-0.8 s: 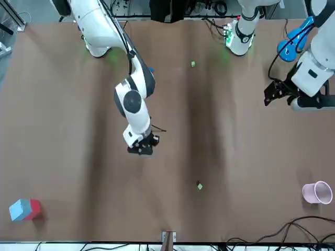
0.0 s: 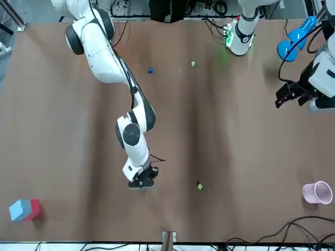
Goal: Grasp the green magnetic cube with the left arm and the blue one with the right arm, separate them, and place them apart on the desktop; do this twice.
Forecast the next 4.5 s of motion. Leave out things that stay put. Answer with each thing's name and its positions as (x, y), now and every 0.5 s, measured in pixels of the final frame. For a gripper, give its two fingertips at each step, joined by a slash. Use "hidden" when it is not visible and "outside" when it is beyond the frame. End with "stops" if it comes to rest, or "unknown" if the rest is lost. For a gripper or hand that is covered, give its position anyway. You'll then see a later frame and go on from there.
left gripper: (152, 181)/(153, 177) (153, 188)/(155, 183) (154, 190)/(156, 185) (150, 180)/(152, 174) (107, 161)/(109, 154) (83, 129)/(84, 123) (63, 102)/(64, 98) (59, 101)/(60, 96) (55, 99)/(56, 95) (52, 98)/(53, 94)

